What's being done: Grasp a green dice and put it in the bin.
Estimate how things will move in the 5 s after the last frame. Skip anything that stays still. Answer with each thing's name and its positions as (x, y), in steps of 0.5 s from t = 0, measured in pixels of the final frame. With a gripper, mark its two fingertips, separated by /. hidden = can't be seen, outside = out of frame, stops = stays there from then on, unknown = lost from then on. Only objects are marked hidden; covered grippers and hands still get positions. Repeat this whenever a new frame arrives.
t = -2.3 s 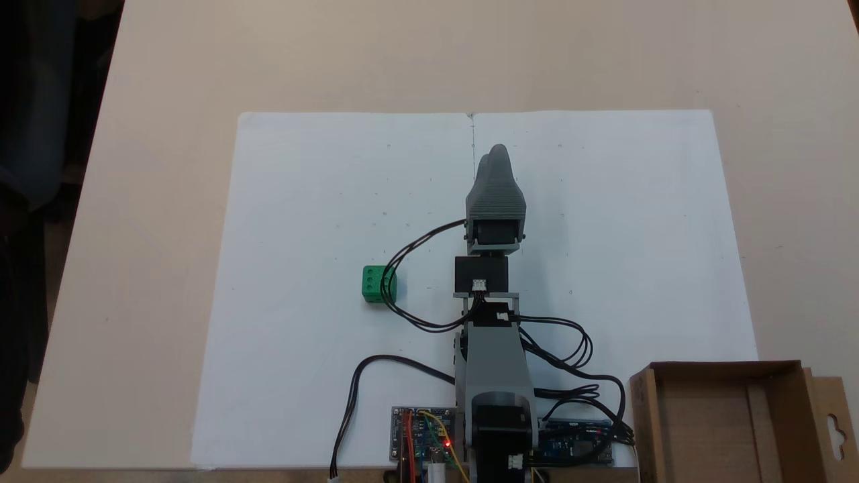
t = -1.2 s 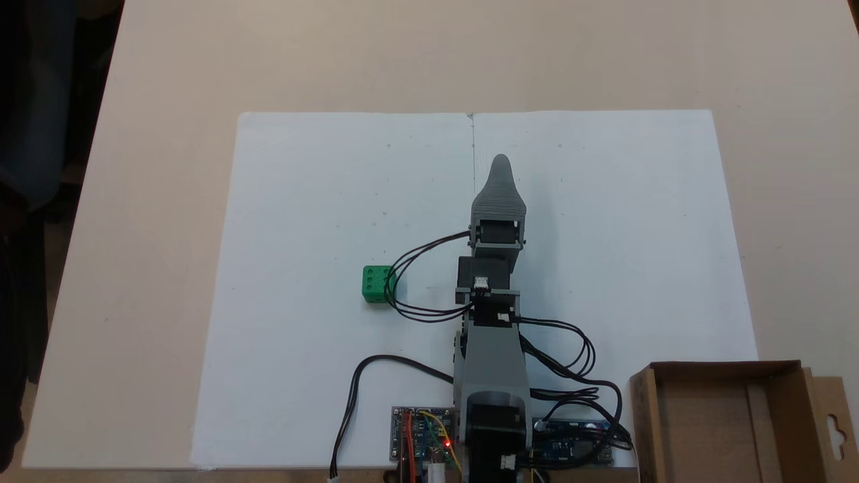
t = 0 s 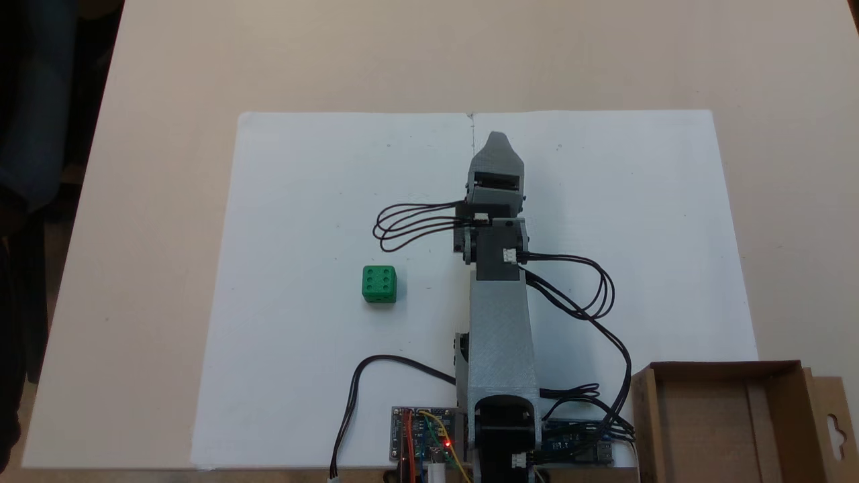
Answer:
robot gripper: (498, 133)/(497, 156) (456, 207)/(459, 243) (423, 257)/(430, 296) (399, 254)/(408, 295) (384, 255)/(390, 297) (377, 257)/(384, 301) (377, 261)/(382, 303) (376, 265)/(381, 304) (376, 269)/(380, 306) stops

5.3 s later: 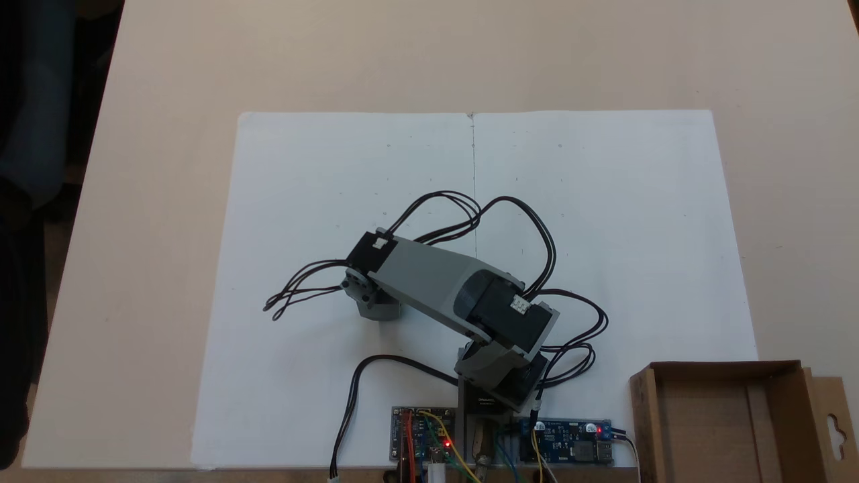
green dice: hidden hidden hidden hidden hidden hidden (765, 417) (721, 429) stops
robot gripper: (378, 274)/(383, 305) (385, 266)/(389, 294) (409, 231)/(414, 260) (521, 202)/(517, 228) (719, 264)/(700, 276) (760, 376)/(731, 378) (767, 412)/(721, 411) (833, 388)/(795, 392) (767, 200)/(745, 214) (598, 116)/(591, 134) (517, 153)/(514, 166)

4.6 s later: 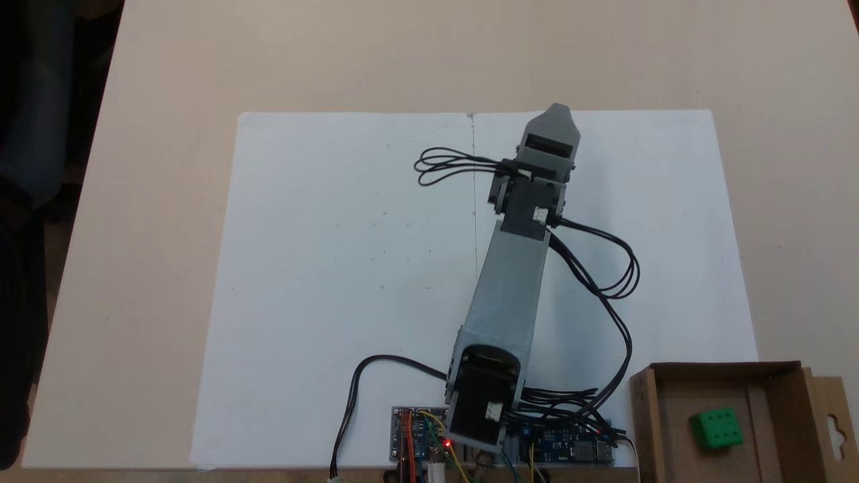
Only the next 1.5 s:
robot gripper: (560, 105)/(556, 123) (513, 157)/(510, 170) (495, 171)/(494, 181) (490, 160)/(490, 169)

